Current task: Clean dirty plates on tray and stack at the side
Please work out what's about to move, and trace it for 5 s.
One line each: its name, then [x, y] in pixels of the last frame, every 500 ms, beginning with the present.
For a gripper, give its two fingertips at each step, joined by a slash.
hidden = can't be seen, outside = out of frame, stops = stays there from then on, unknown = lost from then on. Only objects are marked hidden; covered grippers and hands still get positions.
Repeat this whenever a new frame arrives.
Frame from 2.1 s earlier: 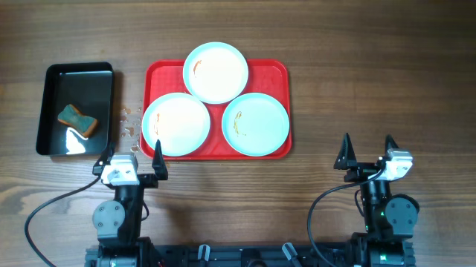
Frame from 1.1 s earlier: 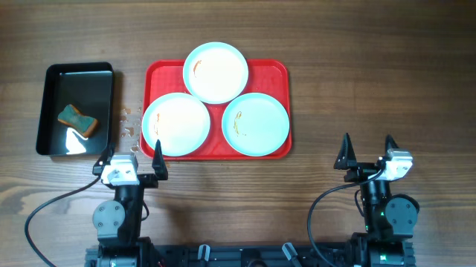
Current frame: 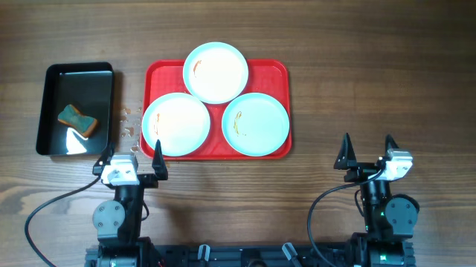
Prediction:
robot's left gripper: [115, 141]/[156, 141] [169, 147]/[195, 161] [169, 138]/[193, 155] [115, 92]/[155, 77] [64, 108]/[94, 81] [79, 123]/[98, 105] [77, 133]/[95, 115] [93, 129]/[94, 128] [79, 136]/[103, 112] [88, 120]/[88, 120] [73, 126]/[95, 101]

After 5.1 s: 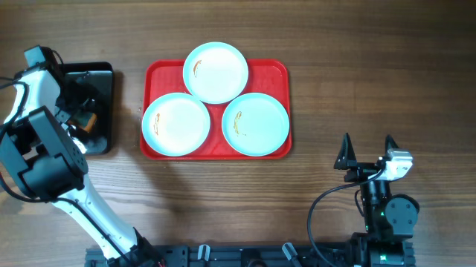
green and orange sponge: [78, 118] [79, 118] [81, 117] [83, 116] [85, 115] [82, 111] [77, 101] [89, 97] [82, 94] [72, 86] [70, 87]
robot's left gripper: [71, 123]/[94, 98] [72, 110]/[74, 108] [67, 128]/[90, 104] [94, 118]/[94, 118] [81, 127]/[102, 101] [90, 115]/[90, 115] [80, 98]/[80, 98] [91, 93]/[91, 93] [75, 80]/[75, 80] [83, 96]/[83, 95] [75, 78]/[75, 78]

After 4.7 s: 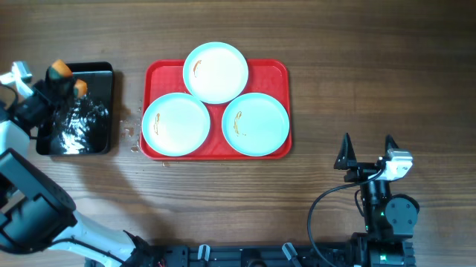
green and orange sponge: [68, 79] [73, 94] [63, 69] [44, 50] [36, 47] [61, 76] [51, 58] [63, 72] [38, 43] [67, 81] [39, 57]
robot's left gripper: [75, 77]/[75, 77] [81, 96]/[81, 96] [64, 59]/[65, 59] [86, 93]/[86, 93] [41, 46]/[41, 46] [83, 96]/[83, 96] [37, 35]/[37, 35] [89, 96]/[89, 96] [49, 44]/[49, 44] [94, 98]/[94, 98] [34, 50]/[34, 50]

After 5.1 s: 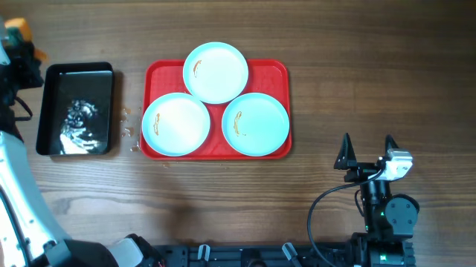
green and orange sponge: [24, 42] [52, 68] [10, 19] [54, 64] [48, 63] [74, 79] [99, 61] [178, 105] [180, 119] [181, 125] [181, 127]
robot's left gripper: [29, 44]/[29, 44] [81, 97]/[81, 97] [14, 23]/[14, 23] [81, 93]/[81, 93] [36, 50]/[36, 50] [78, 86]/[78, 86] [121, 59]/[121, 59] [183, 113]/[183, 113] [185, 122]/[185, 122] [175, 127]/[190, 125] [160, 106]/[195, 102]

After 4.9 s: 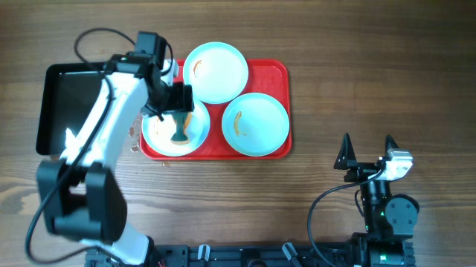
robot's left gripper: [165, 111]/[193, 107] [165, 106]/[199, 101] [151, 111]/[187, 101] [142, 114]/[177, 102] [142, 115]/[177, 103] [142, 115]/[177, 103] [142, 115]/[177, 103] [144, 114]/[175, 104] [154, 126]/[181, 117] [165, 131]/[188, 125] [175, 126]/[199, 124]
robot's right gripper: [347, 134]/[386, 135] [346, 133]/[384, 134] [336, 147]/[336, 136] [309, 93]/[340, 98] [221, 84]/[235, 82] [205, 110]/[217, 109] [202, 113]/[214, 111] [207, 115]/[211, 115] stops

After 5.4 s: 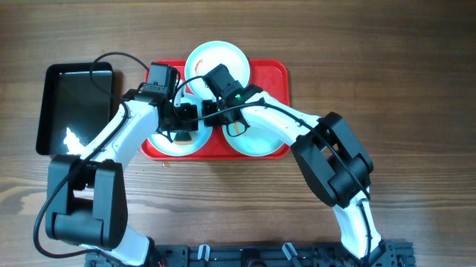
green and orange sponge: [184, 128] [184, 128] [184, 128] [185, 128] [174, 125] [160, 123] [167, 116] [169, 115] [158, 121] [174, 121] [189, 122]
robot's left gripper: [172, 124]/[196, 122] [175, 128]/[194, 126] [175, 129]/[191, 128] [184, 128]/[185, 128] [181, 122]/[181, 122] [150, 123]/[150, 123] [171, 106]/[171, 106] [179, 117]/[179, 117] [151, 119]/[152, 119] [155, 111]/[155, 111] [186, 122]/[186, 122]

